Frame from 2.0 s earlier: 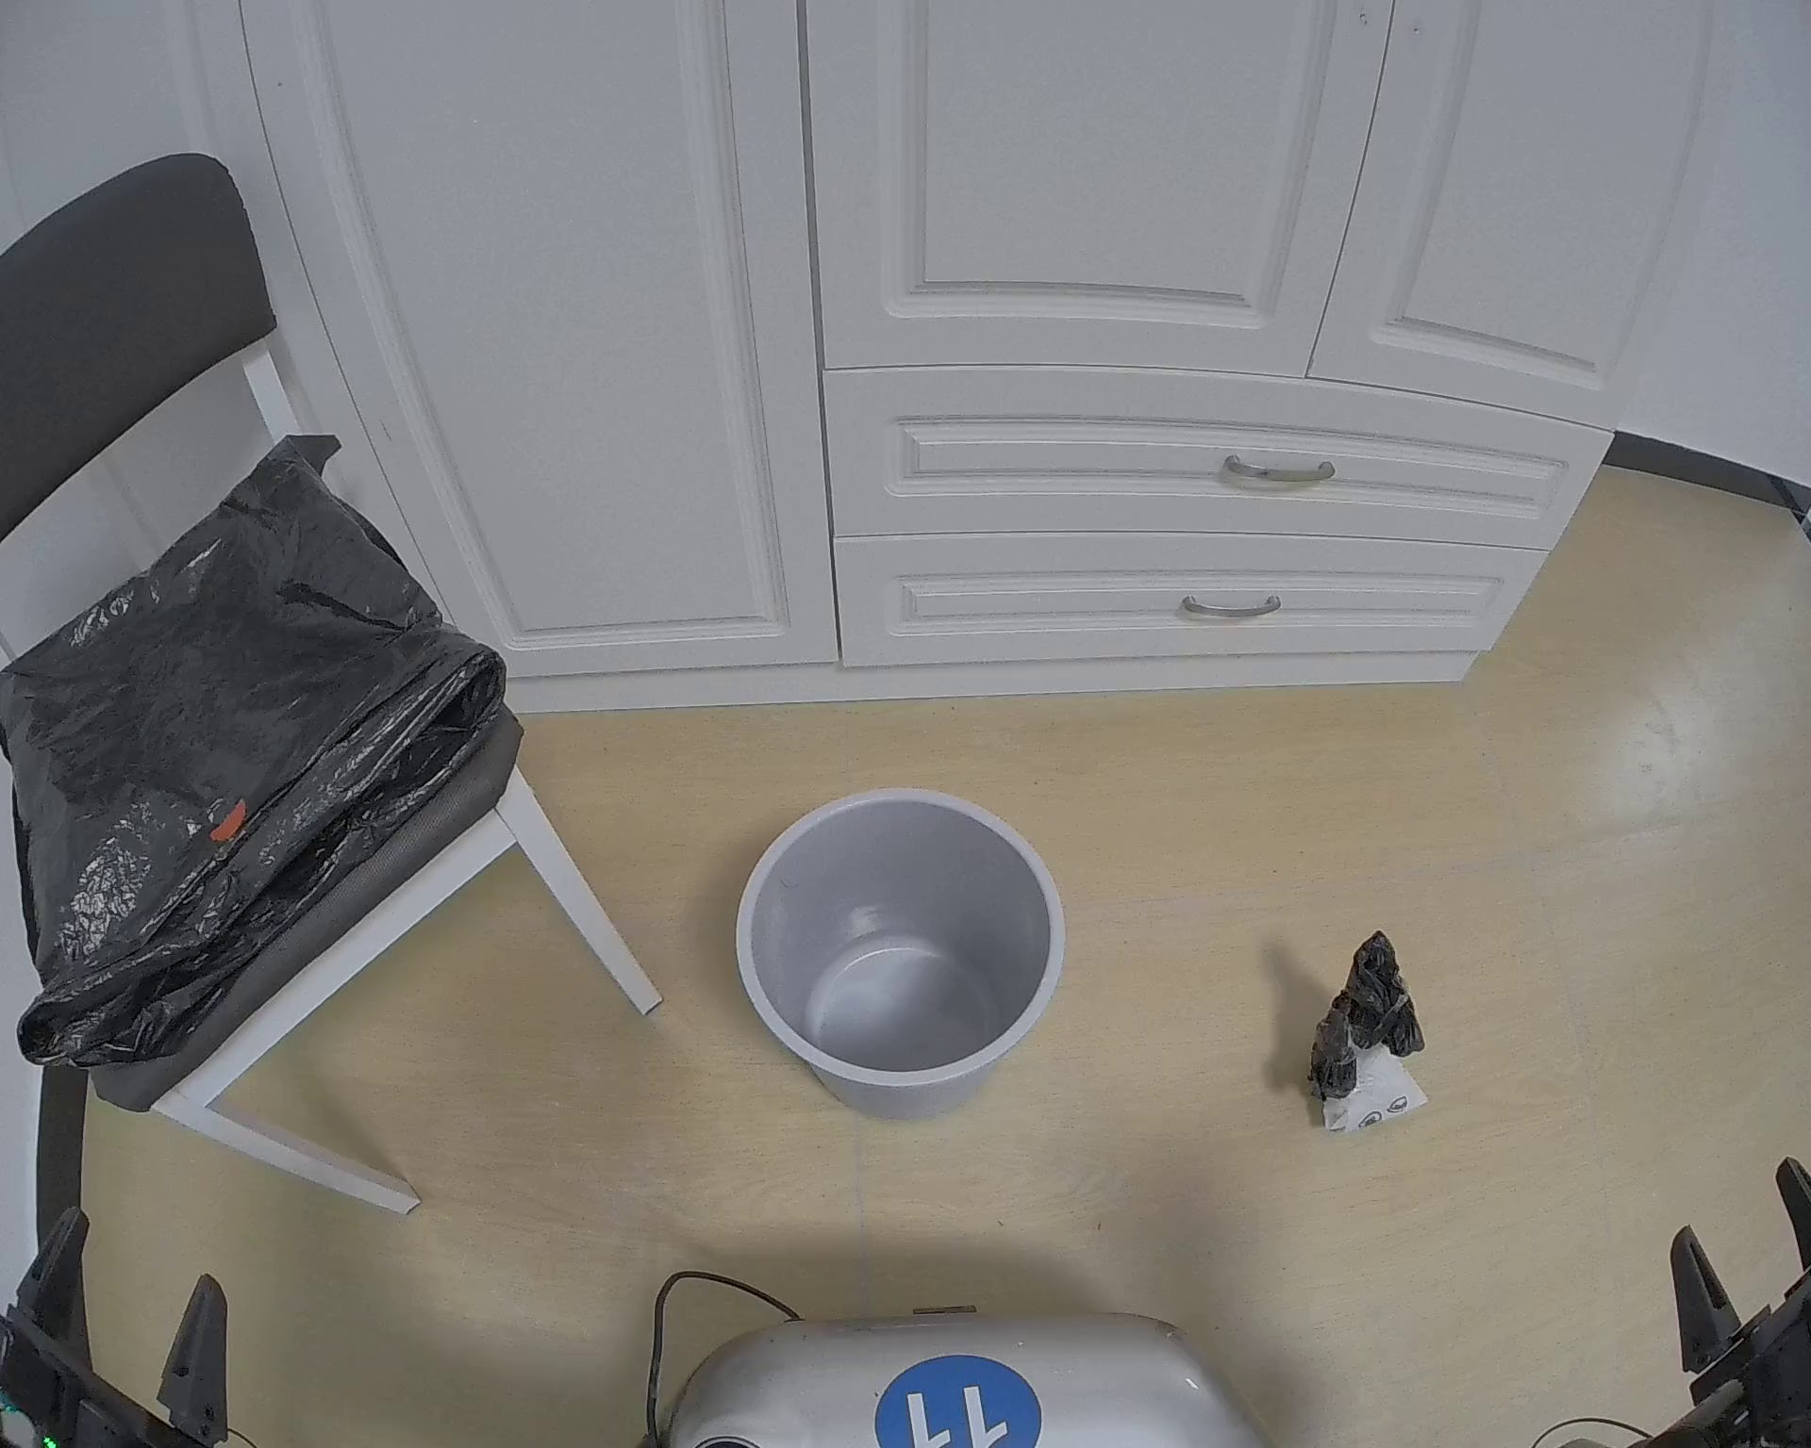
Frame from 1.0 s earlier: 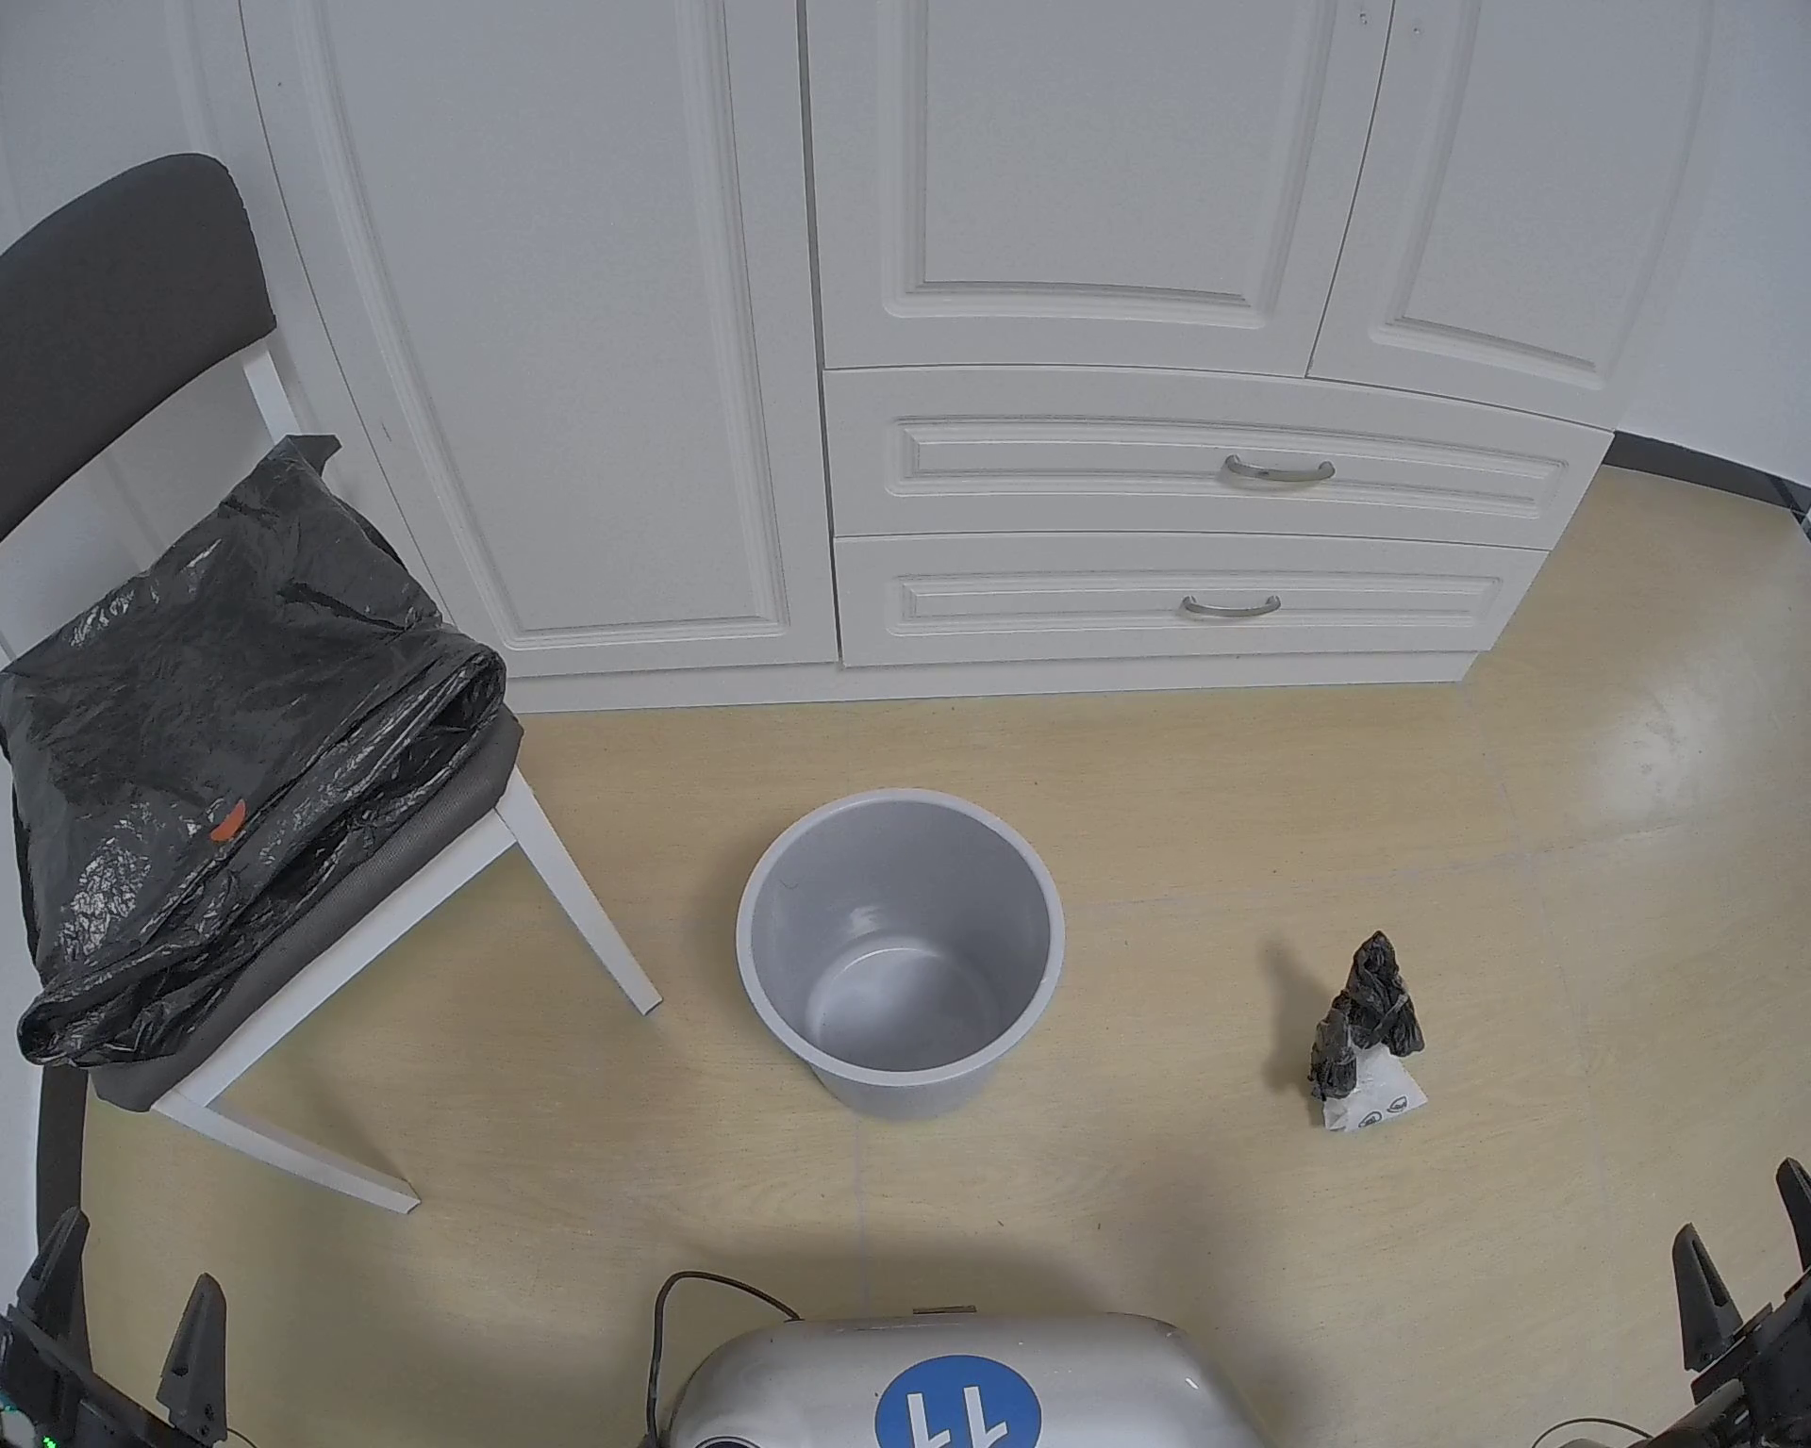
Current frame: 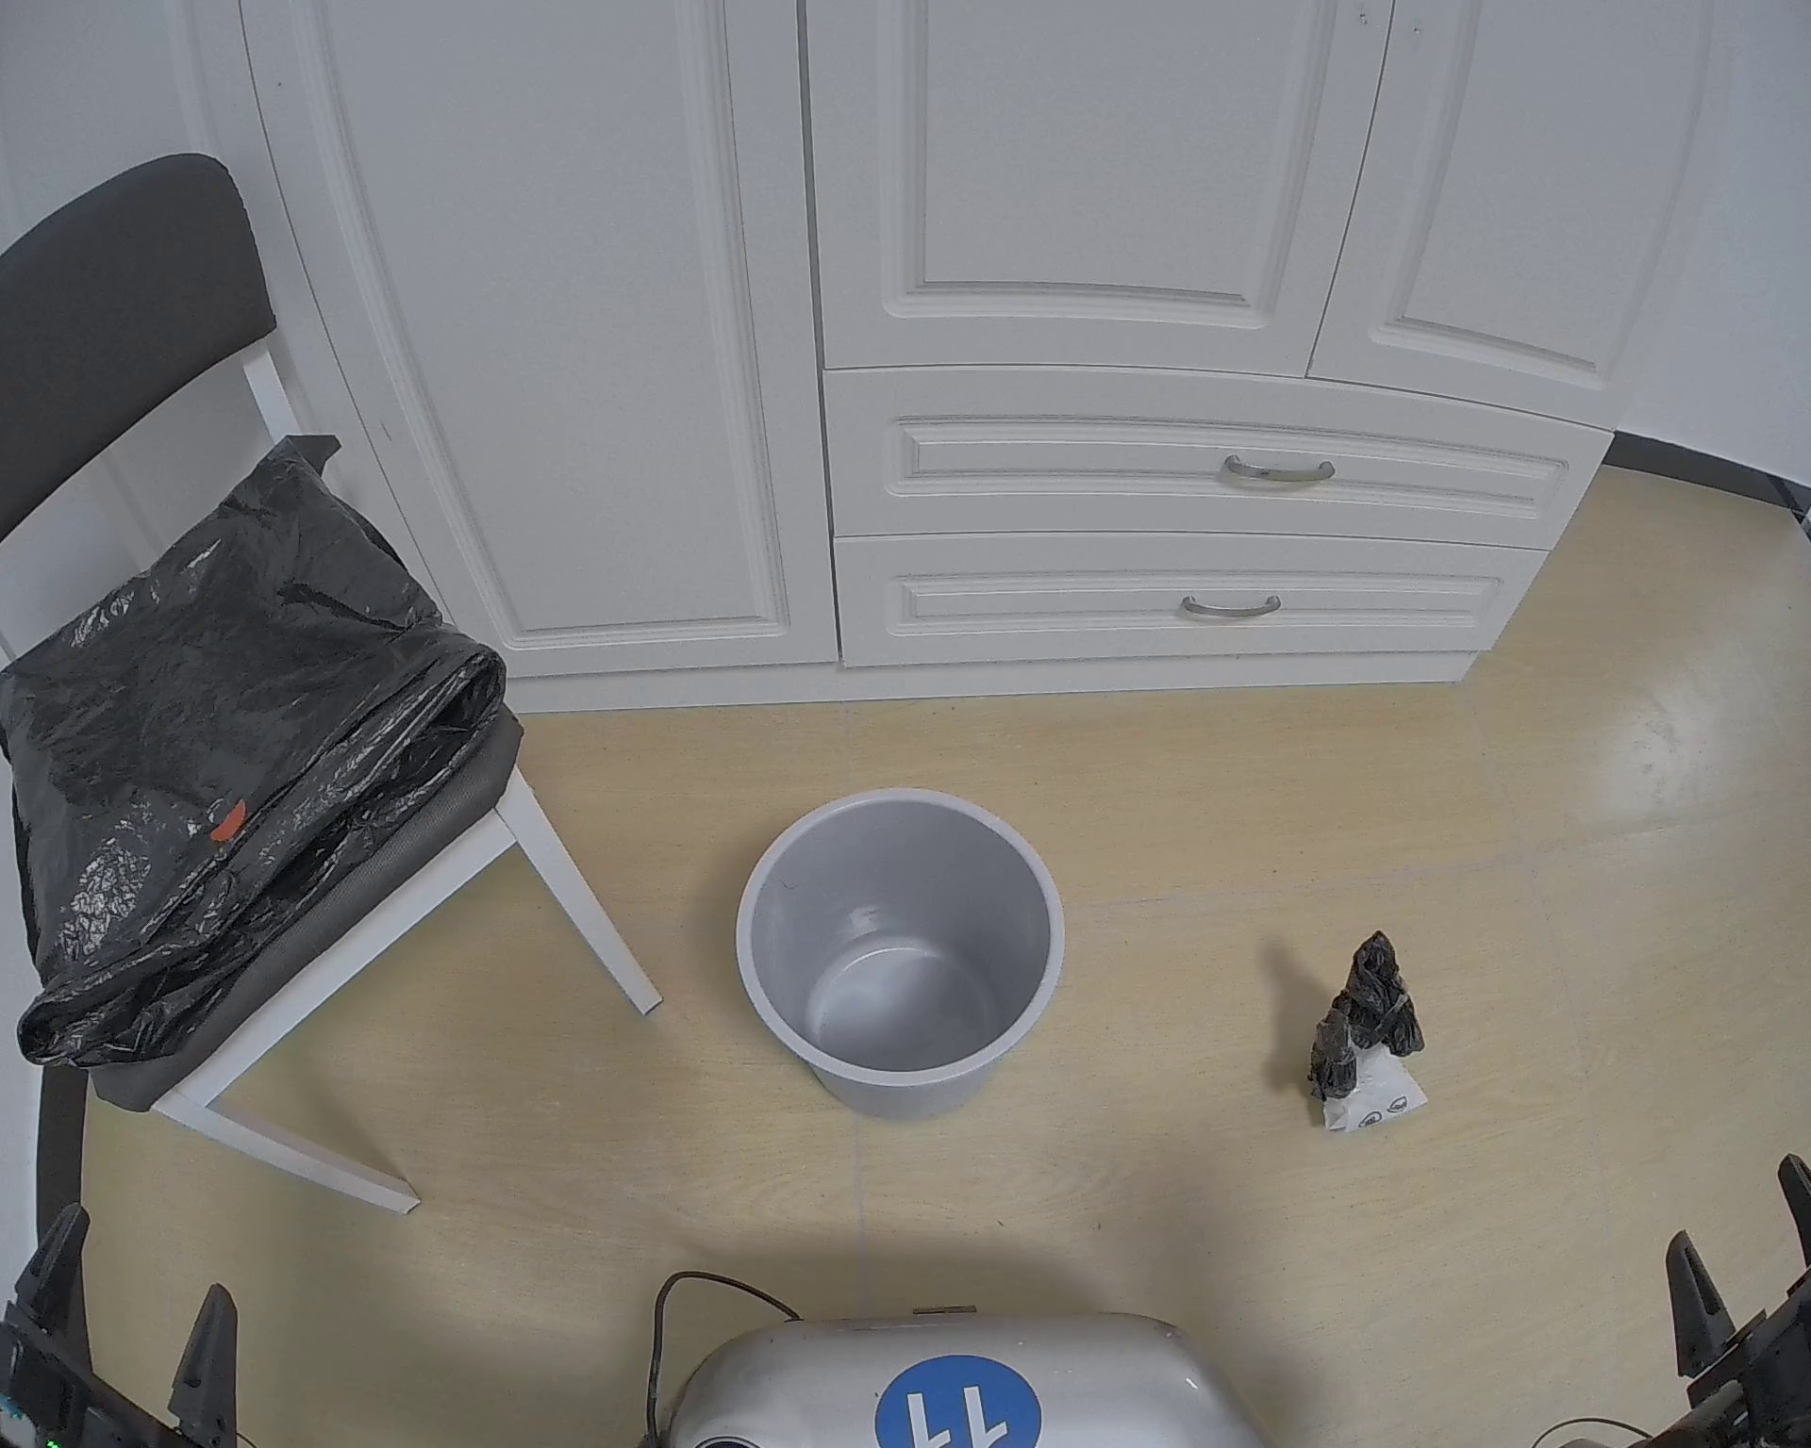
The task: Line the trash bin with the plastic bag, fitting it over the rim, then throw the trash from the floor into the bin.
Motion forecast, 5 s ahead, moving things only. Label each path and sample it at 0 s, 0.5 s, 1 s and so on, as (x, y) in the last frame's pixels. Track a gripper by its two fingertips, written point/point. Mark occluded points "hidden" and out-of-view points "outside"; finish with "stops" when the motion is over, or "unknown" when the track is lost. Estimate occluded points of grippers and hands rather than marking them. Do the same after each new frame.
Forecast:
robot's left gripper: (84, 1213)/(219, 1288) (85, 1208)/(226, 1294) (72, 1207)/(198, 1269) outside/(124, 1199) outside/(51, 909) outside/(29, 948) outside/(54, 1068) outside/(65, 1040) outside/(101, 1054) (13, 968)/(115, 1006) (6, 963)/(102, 996)
robot's right gripper: (1681, 1238)/(1784, 1164) (1674, 1245)/(1781, 1163) (1766, 1157)/outside (1748, 1173)/outside (1772, 809)/outside (1643, 794)/(1736, 780) (1586, 833)/(1686, 812) (1565, 846)/(1668, 826) (1565, 844)/(1668, 824) (1573, 835)/(1675, 817) (1577, 832)/(1678, 814)

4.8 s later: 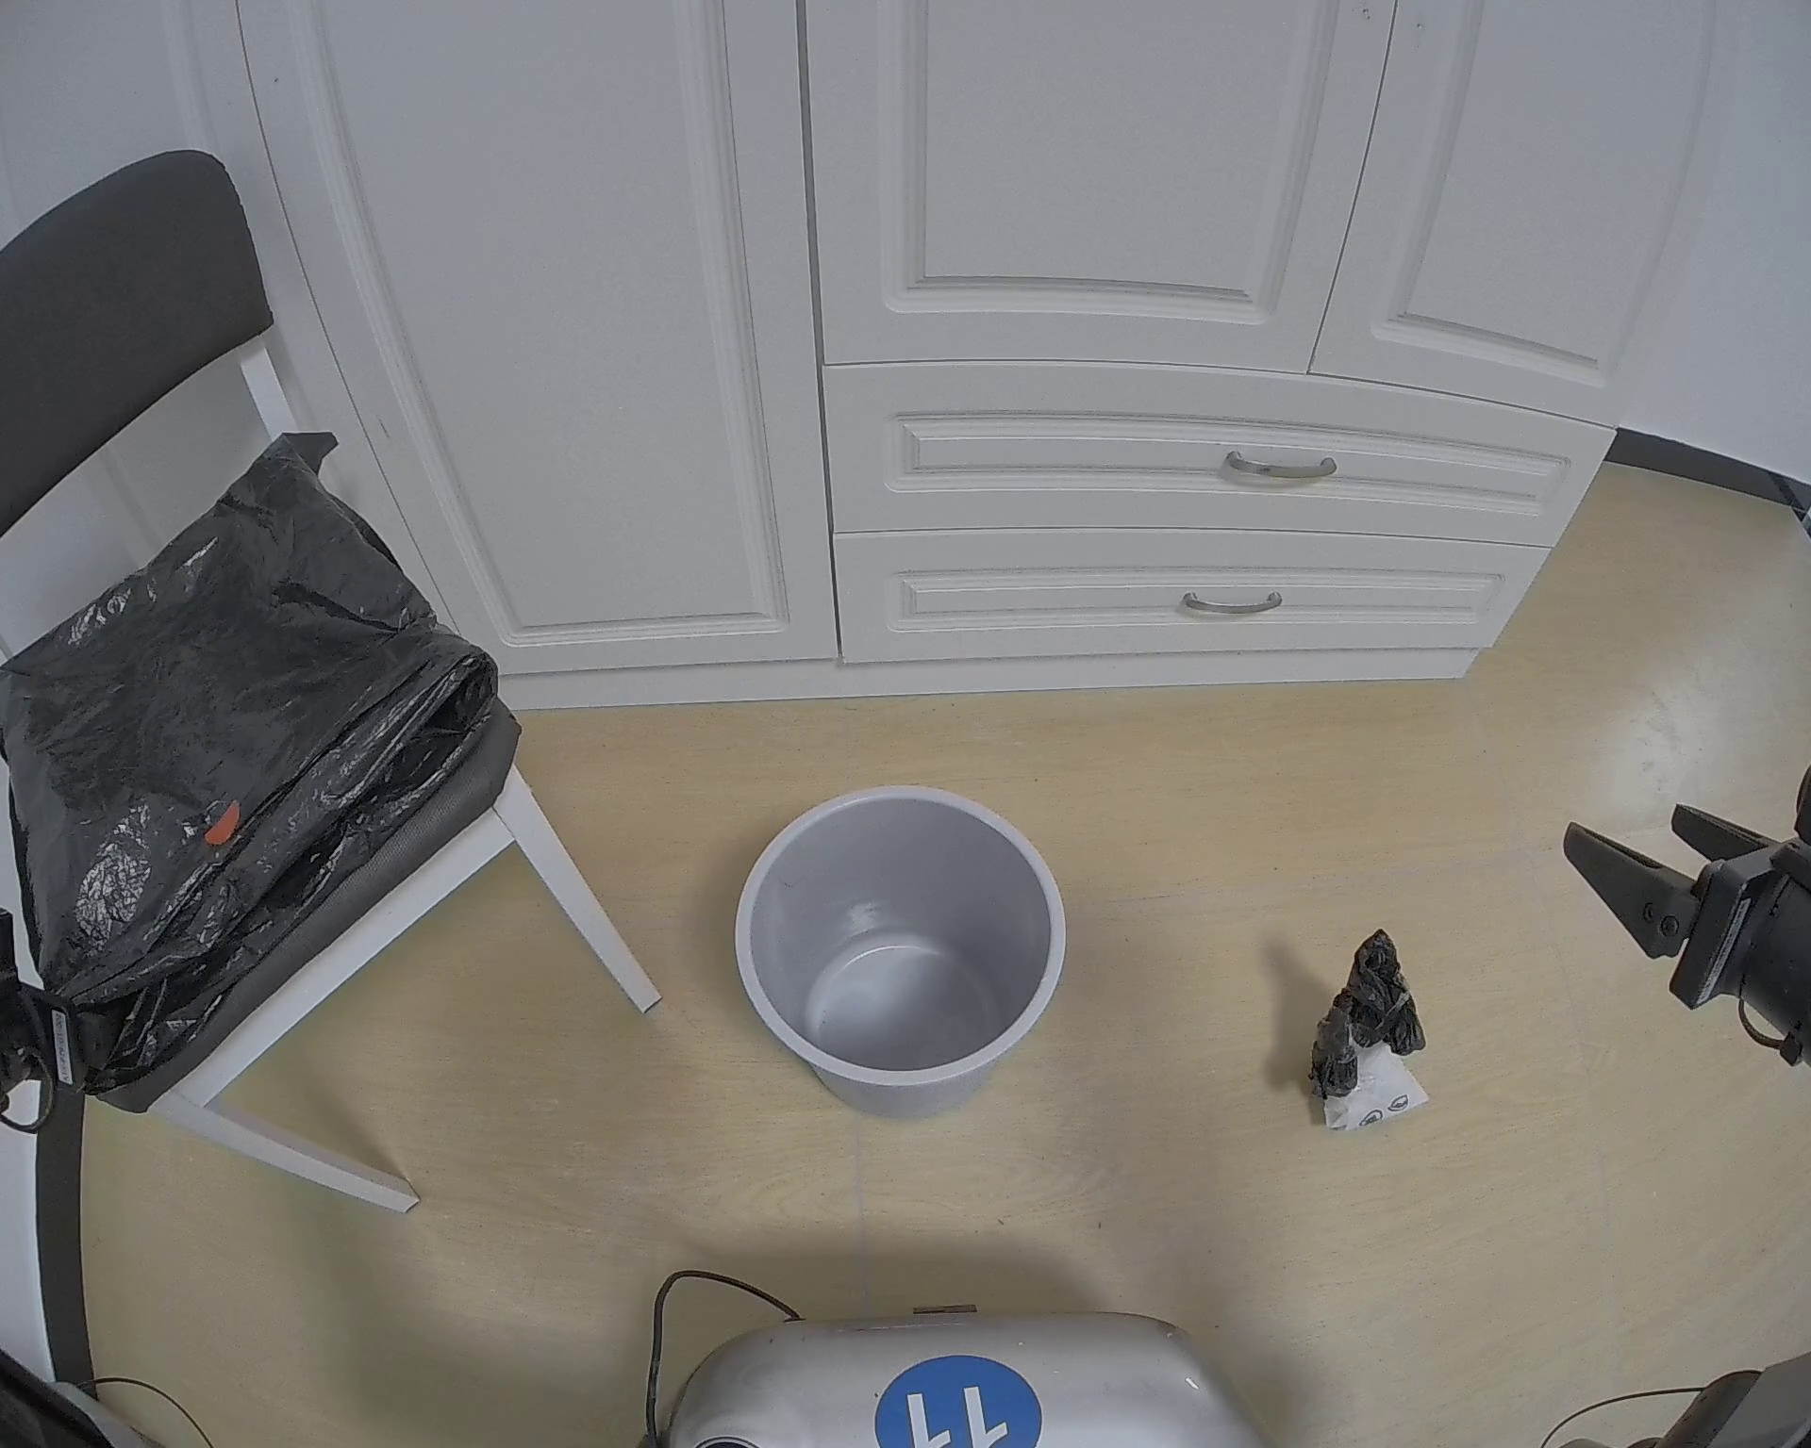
black plastic bag: (229, 752) (229, 752) (223, 761) (303, 749) (382, 737) (456, 745) (512, 835) (535, 917) (535, 1012) (557, 1111) (583, 1178)
robot's left gripper: (14, 974)/(113, 1009) (2, 973)/(98, 1005) (47, 994)/(52, 996) (121, 879)/(127, 881) (246, 709)/(251, 711) (50, 624)/(47, 628) (34, 717)/(30, 725) (53, 806)/(48, 818) (61, 983)/(56, 1003) (132, 1125)/(130, 1148) (122, 1118)/(120, 1141)
robot's right gripper: (1575, 834)/(1676, 816) (1580, 830)/(1680, 812) (1578, 835)/(1678, 816) (1539, 835)/(1643, 811) (1413, 824)/(1541, 790) (1236, 805)/(1389, 782) (1139, 704)/(1306, 701) (1091, 763)/(1261, 752) (1037, 836)/(1211, 815) (1034, 850)/(1210, 821) (1044, 1059)/(1218, 968)

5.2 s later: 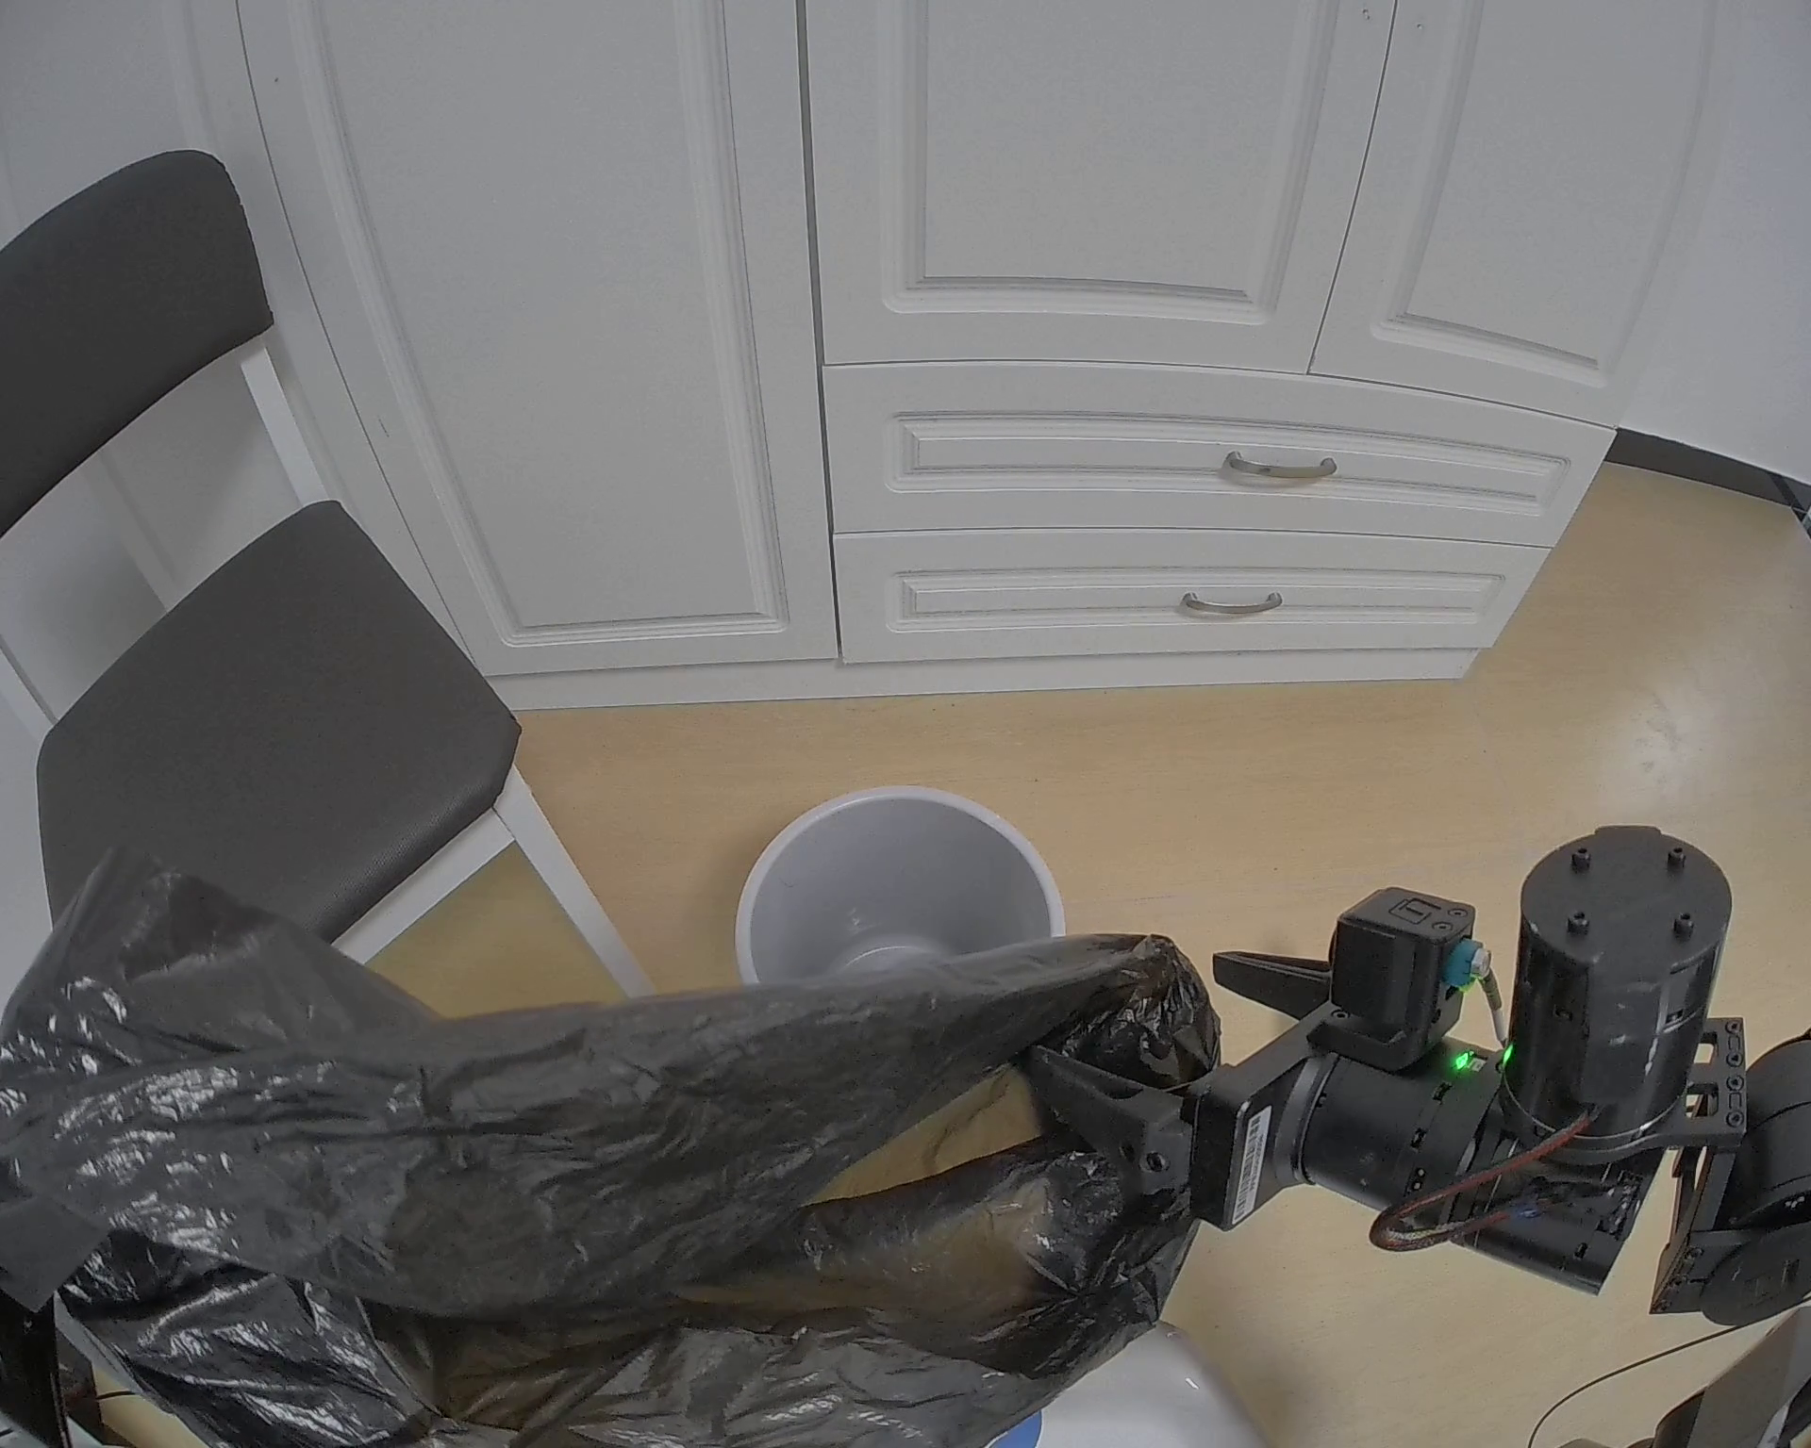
black plastic bag: (594, 1196) (608, 1239) (648, 1258) (651, 1270) (651, 1281) (646, 1262) (640, 1243) (637, 1227) (709, 1161) (840, 1012) (1019, 911)
robot's left gripper: (121, 1119)/(119, 1141) (174, 1222)/(174, 1246) (247, 1317)/(248, 1340) (250, 1316)/(251, 1339) (253, 1316)/(254, 1339) (252, 1316)/(253, 1338) (251, 1314)/(253, 1338) (253, 1316)/(254, 1338) (305, 1200)/(306, 1220) (433, 903)/(440, 908) (659, 905)/(668, 905)
robot's right gripper: (1041, 1059)/(1216, 968) (1039, 1115)/(1211, 1007) (1026, 1191)/(1193, 1067) (1051, 1203)/(1214, 1066) (1091, 1205)/(1232, 1077) (1143, 1154)/(1152, 1146) (1056, 1229)/(1215, 1086) (1132, 1155)/(1140, 1148) (1191, 1049)/(1199, 1043) (1304, 919)/(1312, 913) (1418, 780)/(1425, 777)

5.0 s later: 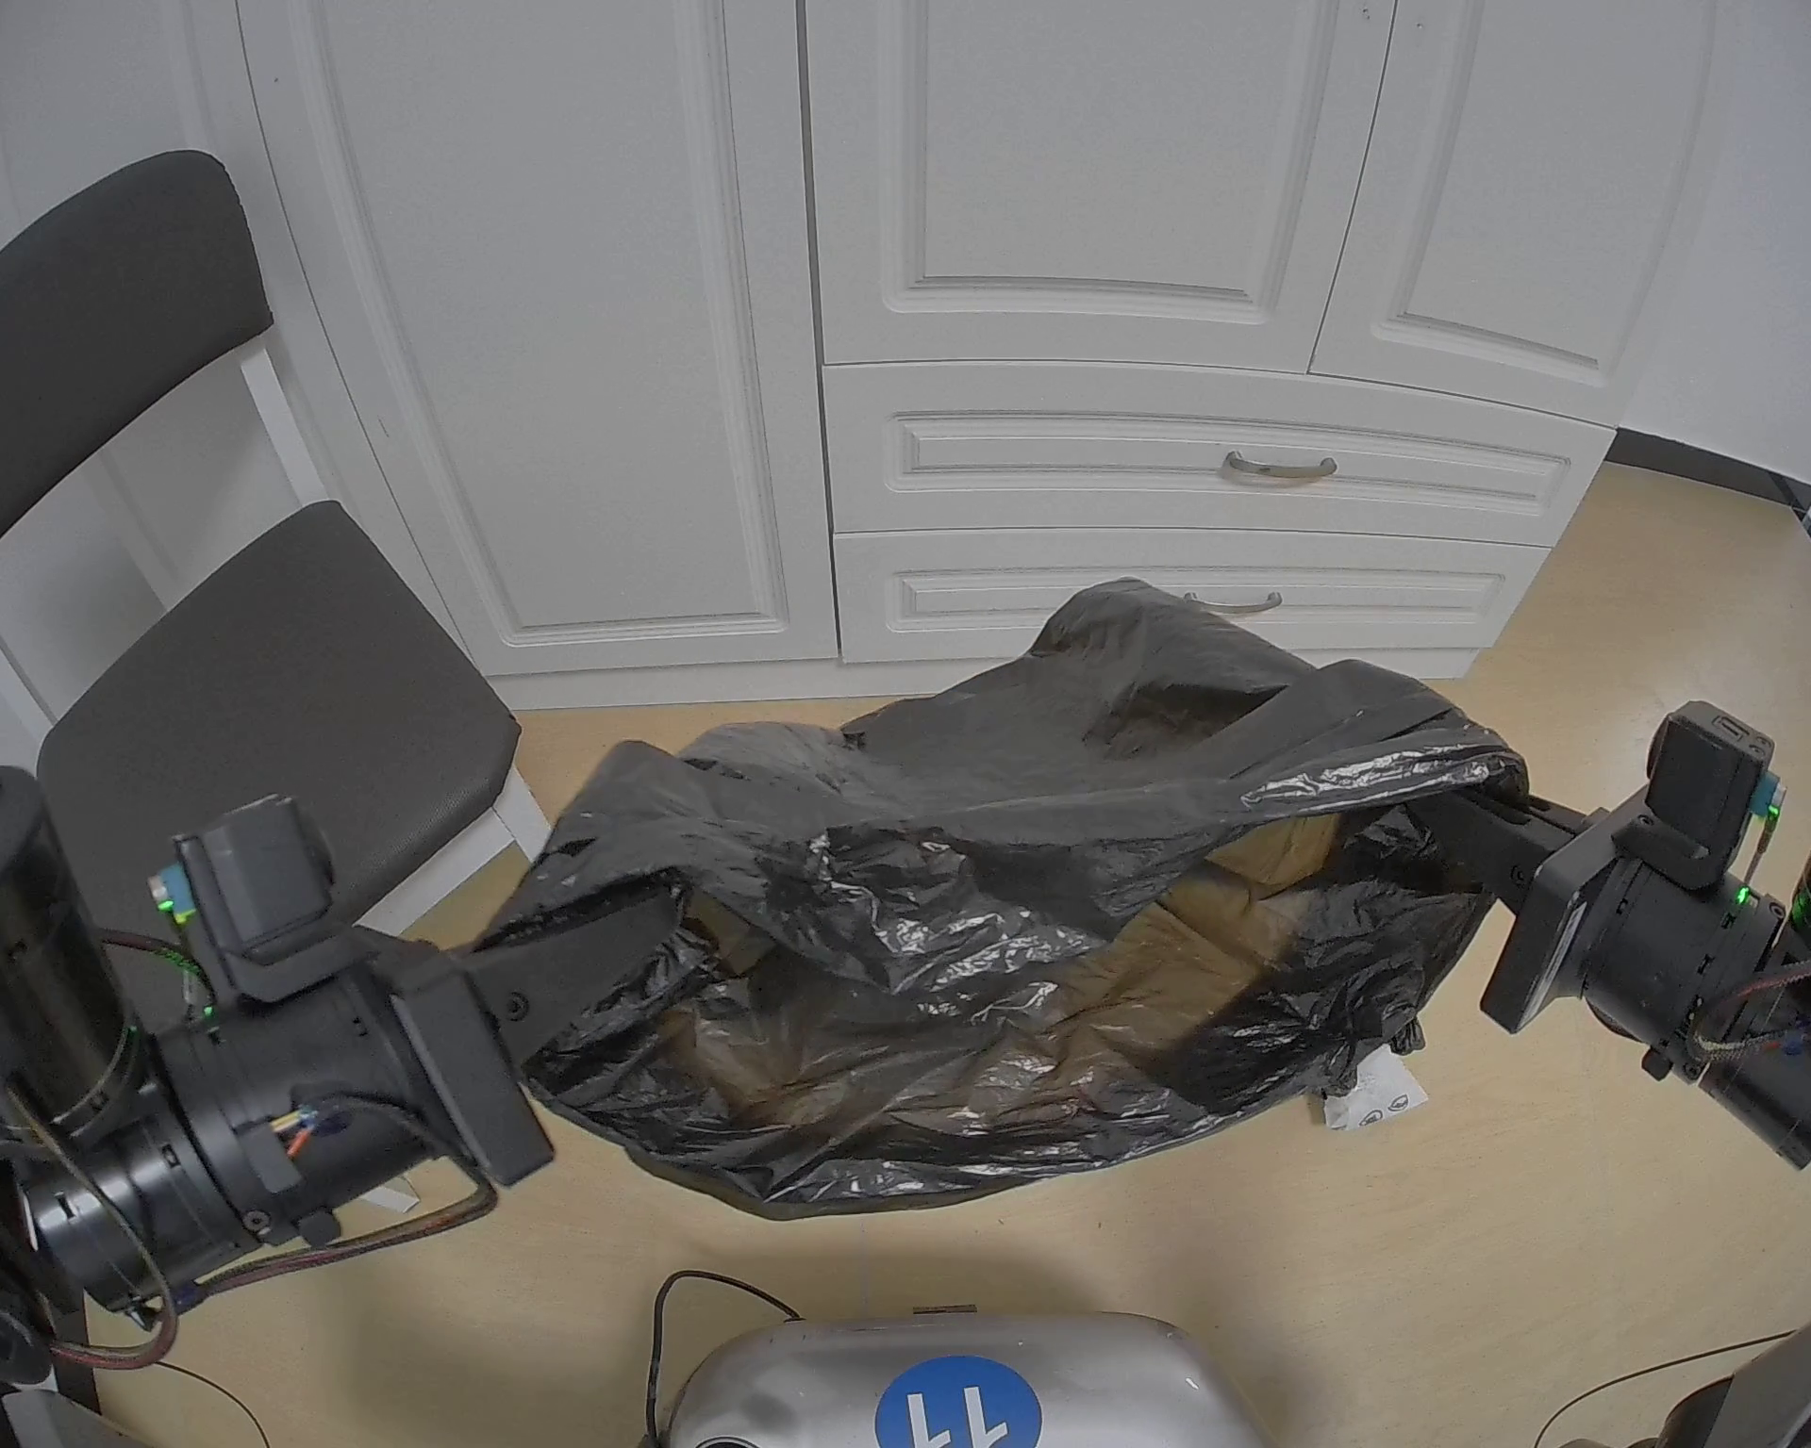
black plastic bag: (1019, 911) (1129, 919) (1132, 946) (1136, 974) (1130, 993) (1117, 997) (1113, 995) (1110, 993) (1016, 956) (973, 932) (955, 935)
robot's left gripper: (659, 905)/(668, 905) (803, 959)/(812, 957) (847, 1012)/(856, 1010) (827, 1033)/(836, 1031) (821, 1057)/(829, 1056) (814, 1045)/(823, 1043) (814, 1037)/(822, 1036) (815, 1034)/(823, 1032) (774, 981)/(782, 979) (763, 969)/(770, 966) (771, 1105)/(778, 1106)
robot's right gripper: (1418, 780)/(1425, 777) (1455, 773)/(1462, 770) (1453, 783)/(1459, 780) (1422, 830)/(1429, 827) (1373, 875)/(1380, 872) (1342, 900)/(1349, 895) (1346, 882)/(1353, 876) (1348, 907)/(1354, 902) (1179, 843)/(1187, 839) (1003, 888)/(1011, 885) (849, 893)/(857, 893)

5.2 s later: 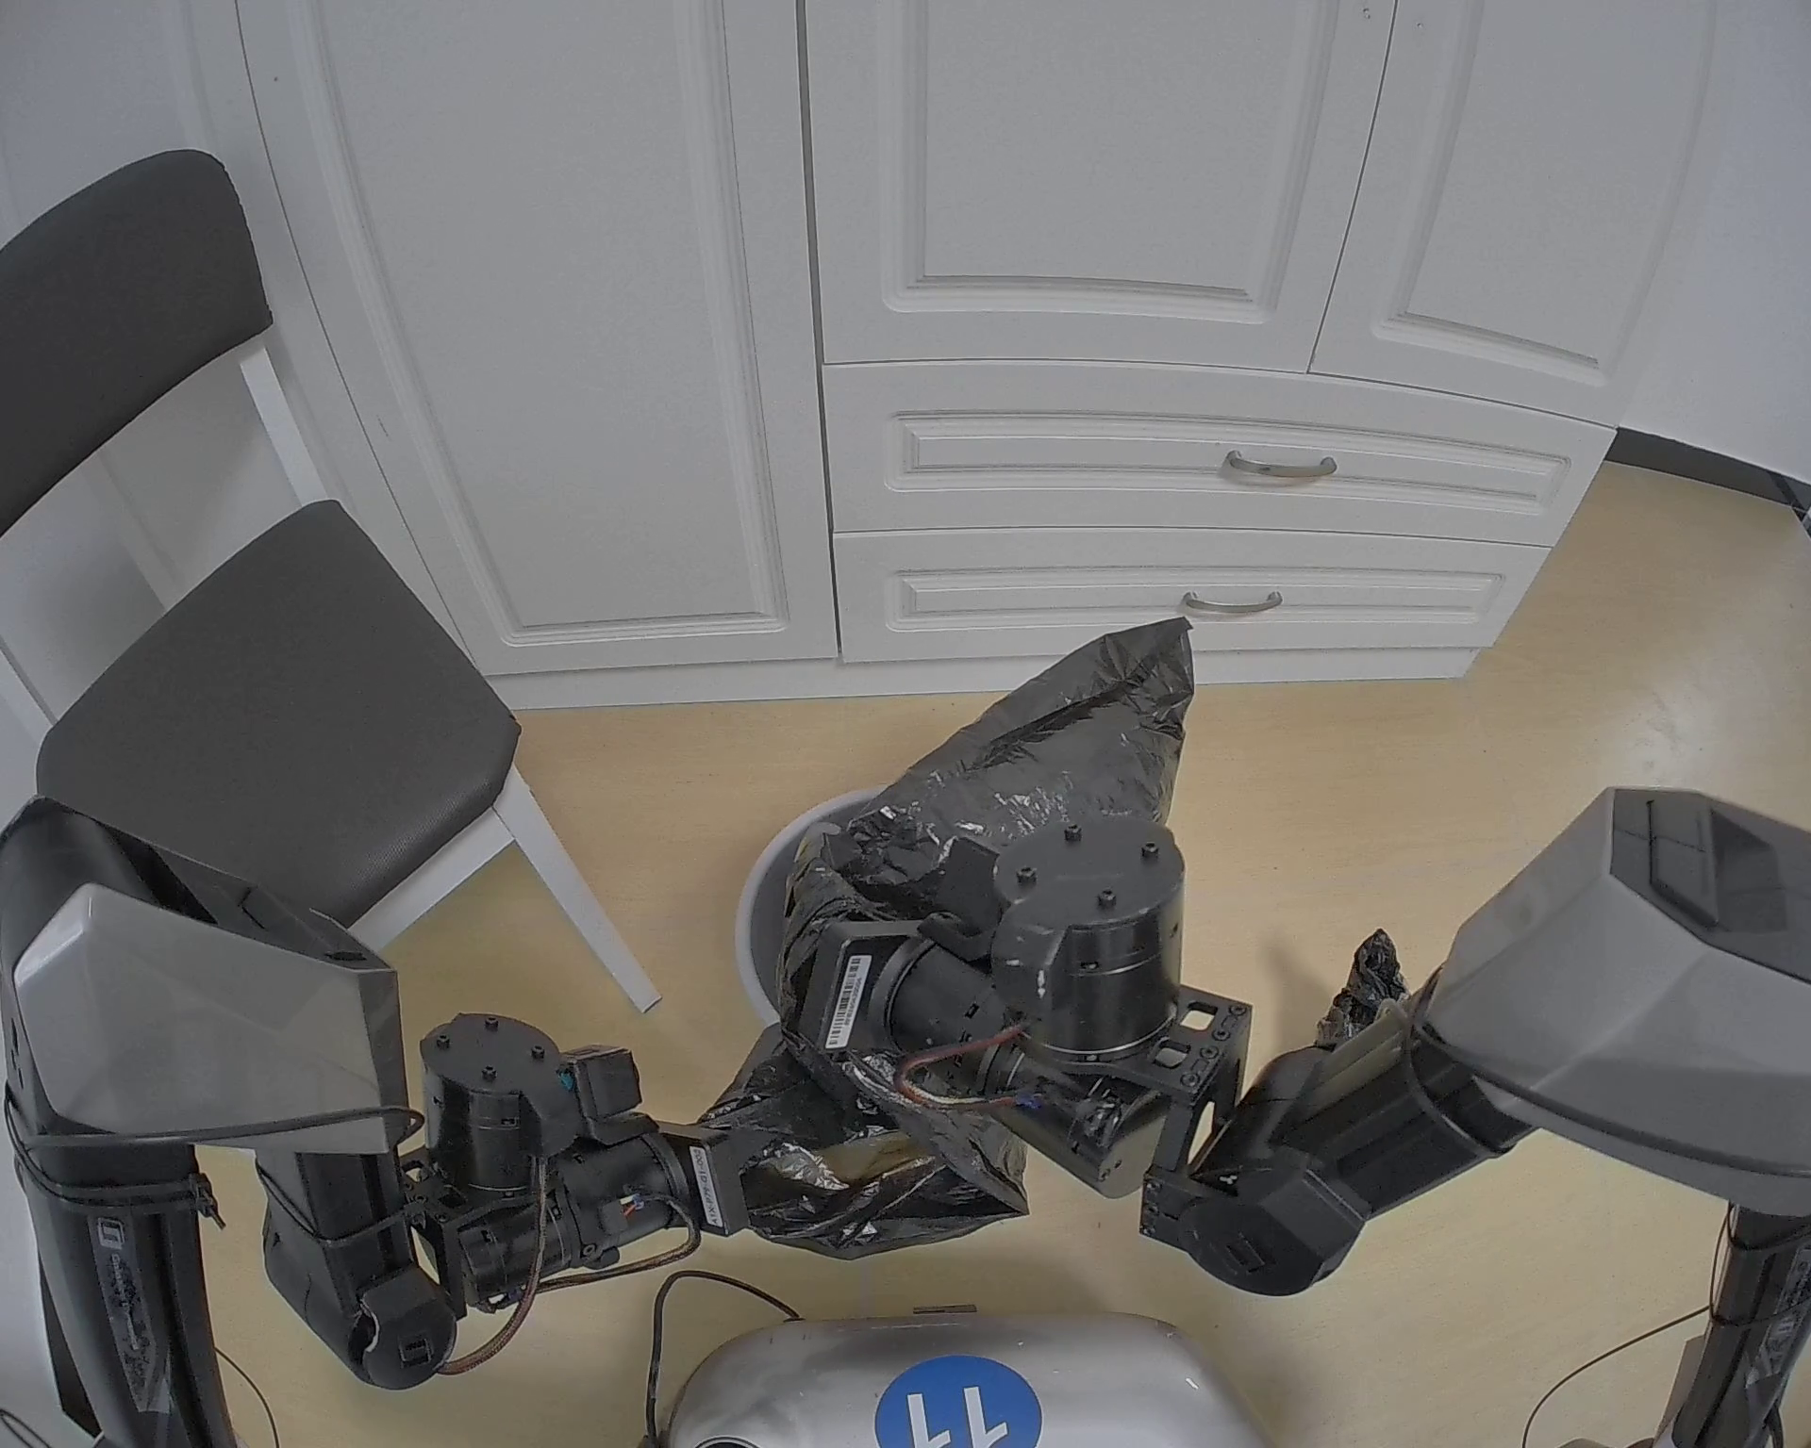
black plastic bag: (948, 939) (946, 928) (945, 921) (941, 916) (939, 911) (936, 903) (930, 896) (921, 896) (925, 894) (915, 885) (904, 903)
robot's left gripper: (767, 1120)/(773, 1120) (767, 1065)/(773, 1065) (728, 1063)/(852, 1078) (749, 1065)/(874, 1081) (753, 1067)/(877, 1081) (805, 1072)/(816, 1073) (800, 1069)/(807, 1070) (794, 1066)/(801, 1067) (810, 1064)/(817, 1065) (818, 1032)/(825, 1033) (809, 1034)/(817, 1034)
robot's right gripper: (810, 906)/(818, 906) (824, 927)/(831, 926) (805, 911)/(813, 911) (787, 928)/(795, 928) (779, 940)/(787, 940) (774, 948)/(783, 948) (756, 958)/(830, 953) (809, 924)/(992, 873) (1103, 883)/(1272, 815) (1204, 843)/(1364, 781) (1238, 836)/(1395, 802)

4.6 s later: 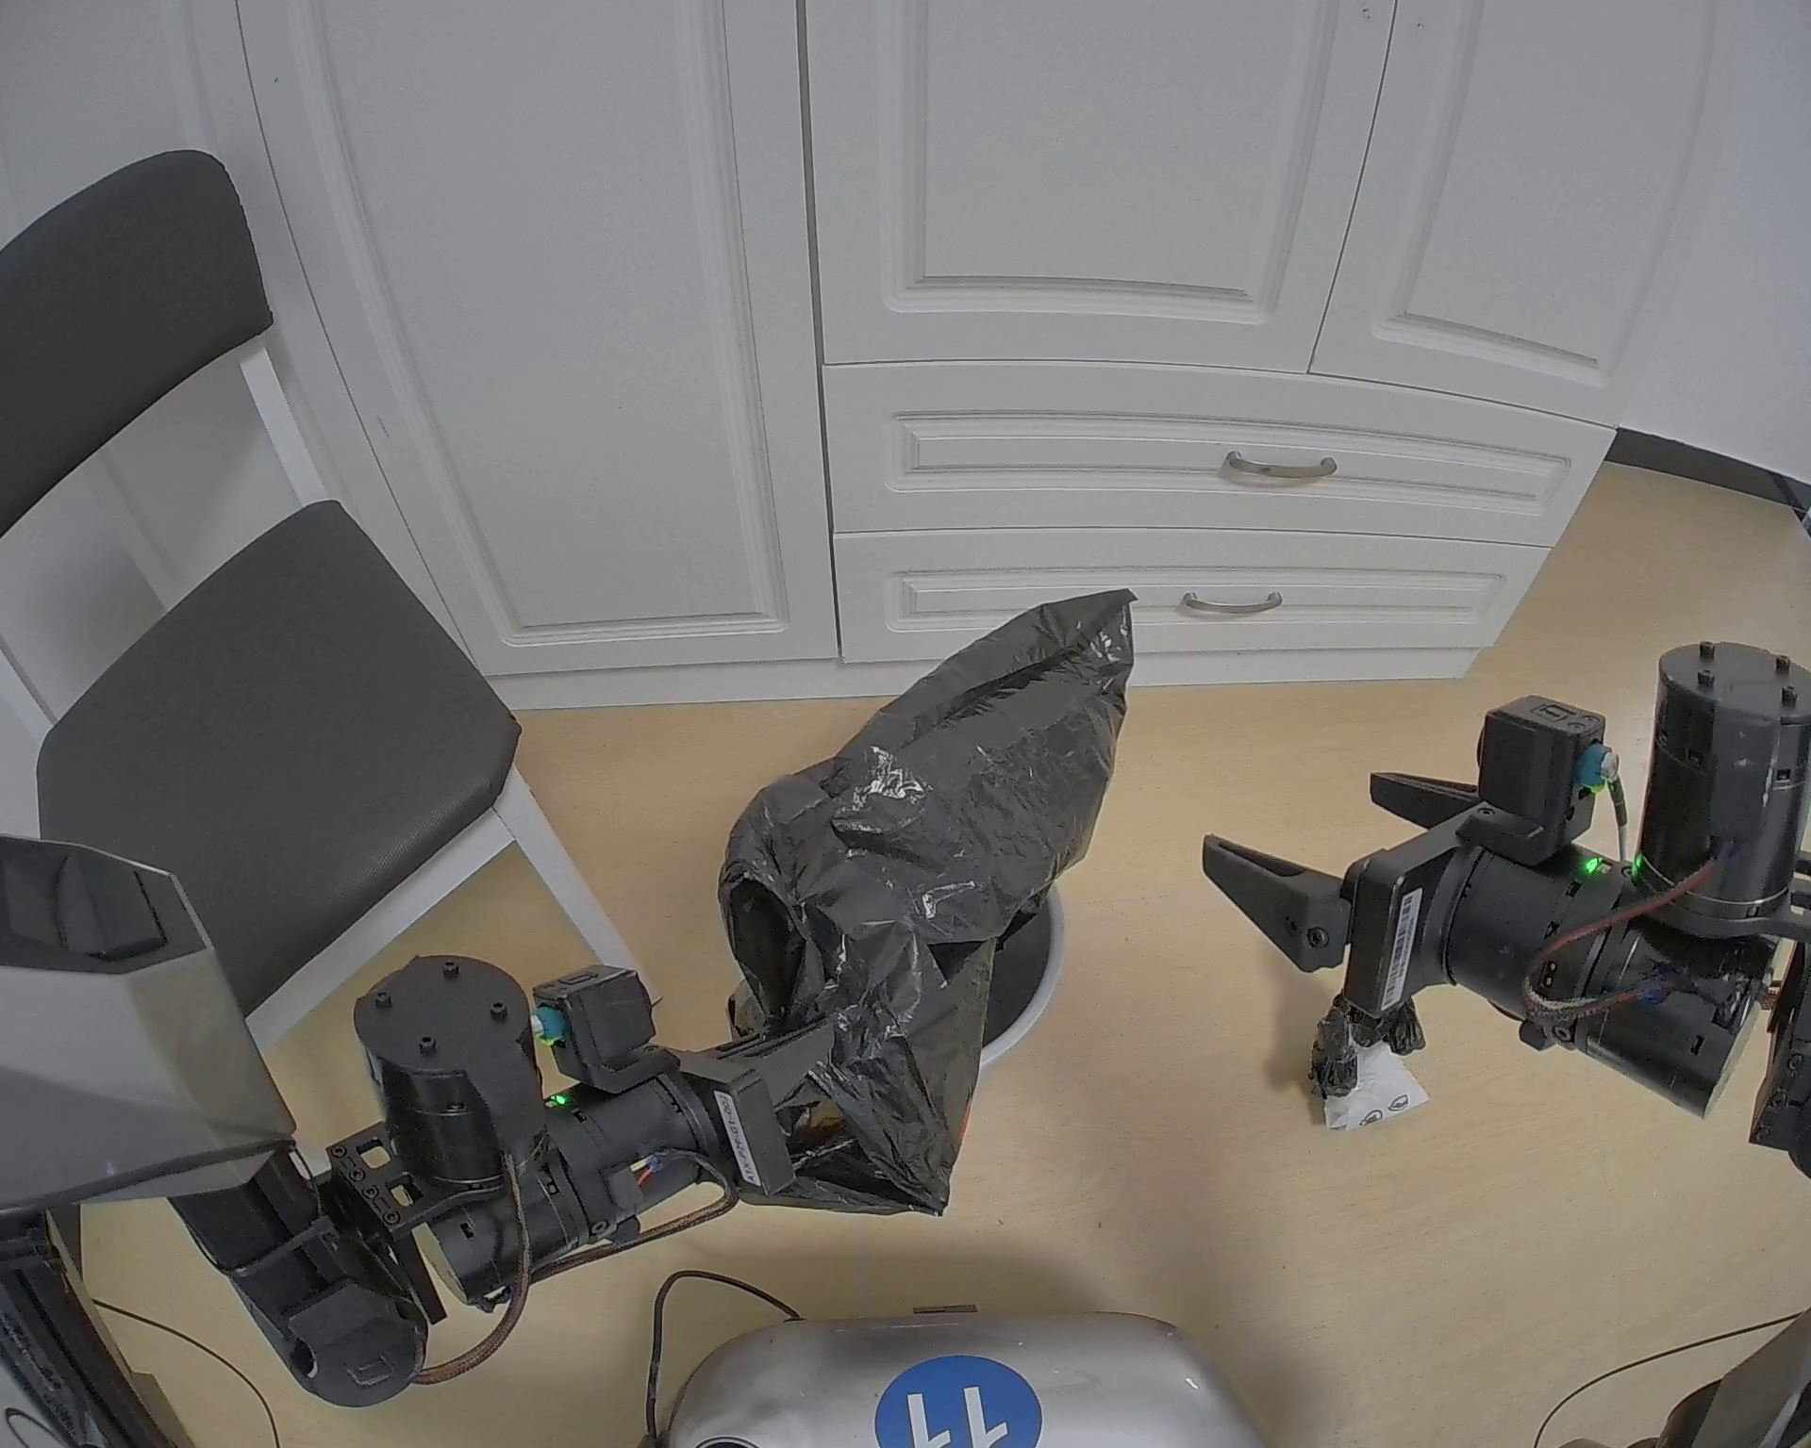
black plastic bag: (908, 885) (903, 908) (864, 851) (848, 841) (859, 878) (840, 918) (808, 949) (813, 960) stops
robot's left gripper: (818, 1030)/(826, 1031) (805, 1032)/(813, 1032) (780, 871)/(788, 867) (770, 883)/(779, 880) (768, 934)/(777, 932) (767, 956)/(776, 955) (734, 942)/(742, 940) (768, 943)/(777, 941) stops
robot's right gripper: (1214, 848)/(1373, 787) (1237, 809)/(1395, 785) (1214, 691)/(1362, 722) (1158, 651)/(1265, 686) (1171, 667)/(1177, 670) (998, 758)/(1004, 760) (875, 905)/(881, 906) (874, 913)/(880, 915) (929, 784)/(935, 786) (988, 869)/(994, 870) (932, 981)/(939, 982)

